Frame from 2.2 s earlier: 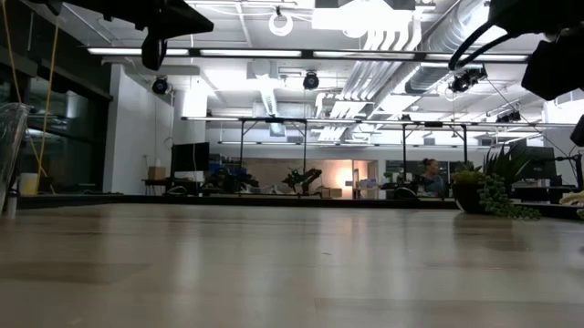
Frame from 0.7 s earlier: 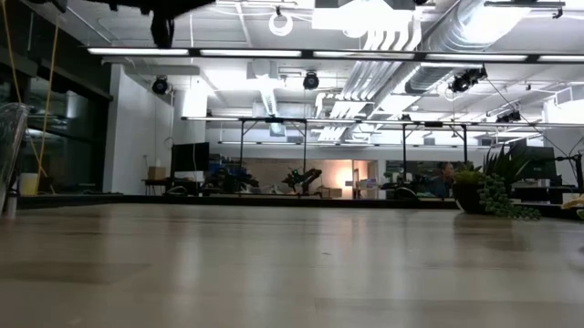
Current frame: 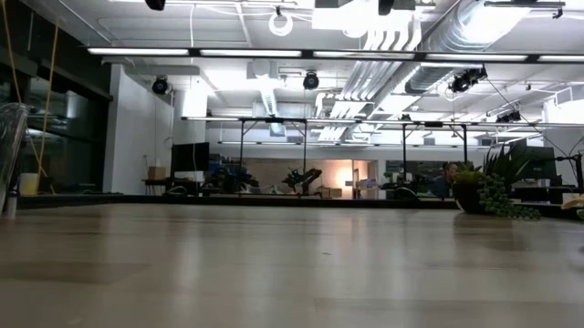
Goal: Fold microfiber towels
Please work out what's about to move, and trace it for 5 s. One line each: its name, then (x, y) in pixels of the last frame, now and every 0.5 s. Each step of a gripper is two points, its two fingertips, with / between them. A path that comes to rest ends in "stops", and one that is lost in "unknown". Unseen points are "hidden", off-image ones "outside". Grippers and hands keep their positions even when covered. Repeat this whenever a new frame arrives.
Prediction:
stack of folded microfiber towels: (580, 206) (580, 206) (580, 206) (580, 206) (580, 206) (580, 206) (577, 203) (520, 192) (383, 185) (283, 186) (273, 185)
robot's right gripper: outside outside outside outside outside outside outside outside (369, 204)/(369, 204) (297, 212)/(297, 212) (284, 205)/(284, 205)

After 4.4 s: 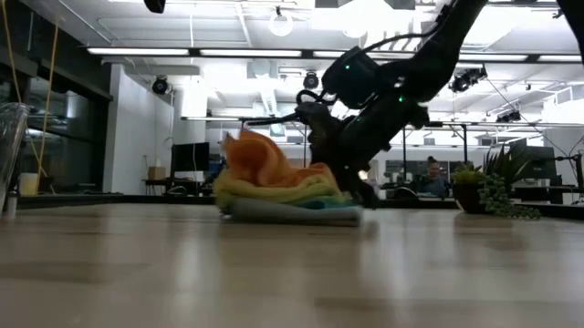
stack of folded microfiber towels: (285, 186) (275, 185) (265, 185) (265, 185) (265, 185) (265, 185) (263, 186) (248, 190) (220, 190) stops
robot's left gripper: outside outside outside outside outside (264, 50)/(264, 50) (288, 175)/(288, 175) (251, 211)/(251, 211) (213, 200)/(213, 200) (230, 145)/(230, 145) (243, 153)/(243, 153)
robot's right gripper: (302, 207)/(302, 207) (286, 206)/(286, 206) (293, 135)/(293, 135) (342, 43)/(342, 43) (384, 46)/(384, 46) (407, 18)/(407, 18) (396, 46)/(396, 46) (392, 54)/(392, 54) (391, 56)/(391, 56) stops

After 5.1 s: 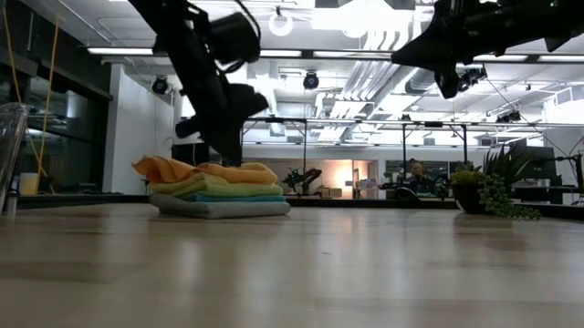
robot's left gripper: (239, 164)/(239, 164) (223, 195)/(223, 195) (235, 209)/(235, 209) (235, 186)/(235, 186) (207, 126)/(205, 126) (200, 144)/(177, 139) (209, 172)/(191, 176) (200, 206)/(177, 211) (204, 208)/(185, 226) (213, 210)/(207, 226) (209, 217)/(209, 218)
robot's right gripper: (391, 60)/(391, 60) (392, 66)/(392, 66) (393, 68)/(393, 68) (392, 69)/(392, 69) (393, 70)/(393, 70) (394, 72)/(394, 72) (394, 75)/(394, 75) (398, 74)/(398, 74) (399, 73)/(399, 73) (403, 67)/(403, 67) (406, 62)/(406, 62)

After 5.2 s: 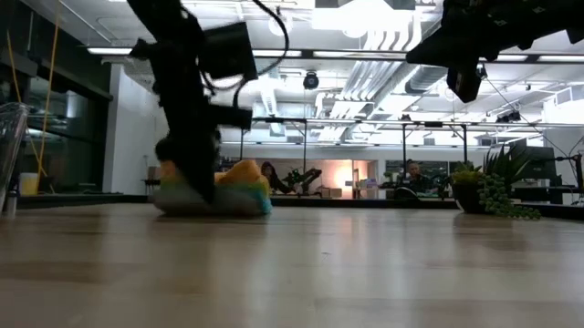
stack of folded microfiber towels: (212, 189) (216, 160) (213, 129) (190, 81) (116, 51) (57, 27) hidden (5, 82) (3, 114) (3, 132) (3, 151)
robot's left gripper: (211, 201)/(211, 202) (215, 128)/(215, 128) (212, 101)/(211, 100) (195, 39)/(194, 38) outside outside outside outside outside outside outside
robot's right gripper: (407, 60)/(407, 60) (406, 60)/(406, 60) (406, 59)/(406, 59) (404, 63)/(404, 63) (407, 72)/(407, 72) (408, 74)/(408, 74) (414, 89)/(414, 89) stops

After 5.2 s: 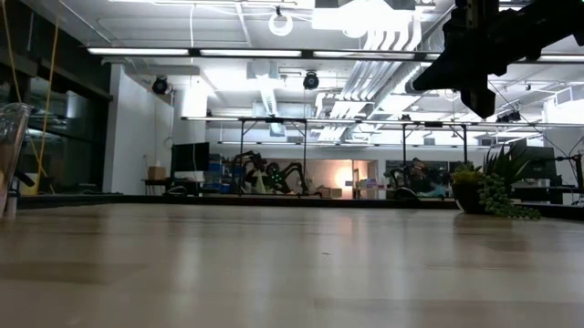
robot's left gripper: outside outside outside outside outside outside outside outside outside outside (214, 19)/(214, 19)
robot's right gripper: (414, 88)/(414, 88) (414, 88)/(414, 88) (414, 88)/(414, 88) (414, 88)/(414, 88) (414, 88)/(414, 88) (415, 90)/(415, 90) (415, 90)/(415, 90) (415, 91)/(415, 91) (415, 91)/(415, 91) (416, 92)/(416, 92) (396, 37)/(396, 37)

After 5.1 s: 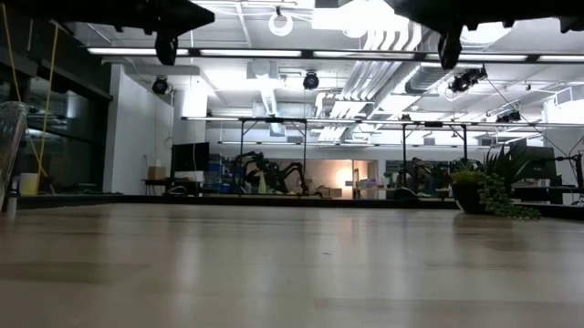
robot's left gripper: (214, 18)/(214, 18) outside outside (201, 37)/(201, 37) (172, 60)/(172, 60) (155, 87)/(155, 87) (157, 97)/(157, 97) stops
robot's right gripper: (394, 15)/(394, 15) outside outside (407, 1)/(407, 1) (408, 16)/(408, 16) (408, 16)/(408, 16) (430, 25)/(430, 25) (473, 7)/(473, 7) (467, 76)/(467, 76) (462, 82)/(462, 82) (462, 82)/(462, 82)

